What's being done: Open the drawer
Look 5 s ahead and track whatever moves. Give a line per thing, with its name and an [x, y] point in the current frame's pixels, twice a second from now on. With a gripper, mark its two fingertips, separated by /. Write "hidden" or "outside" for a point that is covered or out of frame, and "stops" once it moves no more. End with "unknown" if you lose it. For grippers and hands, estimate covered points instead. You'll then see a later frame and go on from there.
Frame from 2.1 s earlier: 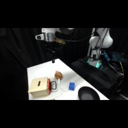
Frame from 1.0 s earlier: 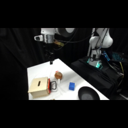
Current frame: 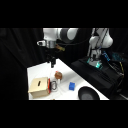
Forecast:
gripper: [48, 63]/[52, 67] [49, 65]/[53, 69] [49, 68]/[54, 72] [51, 71]/[55, 76] [52, 72]/[56, 77] [52, 73]/[56, 79] [52, 74]/[56, 79] [52, 74]/[56, 79] [53, 74]/[56, 79] [53, 74]/[56, 80] [54, 75]/[57, 81]

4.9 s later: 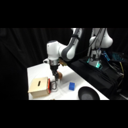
wooden drawer with red front and black handle: [43, 87] [43, 87] [43, 87] [43, 87] [43, 87] [43, 87] [43, 87] [43, 87] [44, 87] [45, 86] [46, 86]
gripper: [54, 75]/[56, 80] [54, 76]/[56, 82] [54, 78]/[57, 83] [53, 79]/[56, 85] [52, 80]/[54, 86] [53, 80]/[55, 85] [53, 80]/[55, 85] [53, 79]/[55, 85] [54, 79]/[55, 84] [54, 79]/[56, 84] [55, 79]/[57, 84]

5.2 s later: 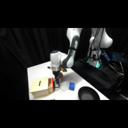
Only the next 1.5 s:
wooden drawer with red front and black handle: [47, 86] [49, 85] stops
round brown bun: [59, 75] [61, 75] [62, 74] [62, 73]
white toy knife with red handle: [59, 77] [61, 76] [62, 75] [63, 75]
gripper: [56, 78]/[57, 83] [58, 76]/[60, 81] [62, 74]/[64, 79] [61, 71]/[64, 76]

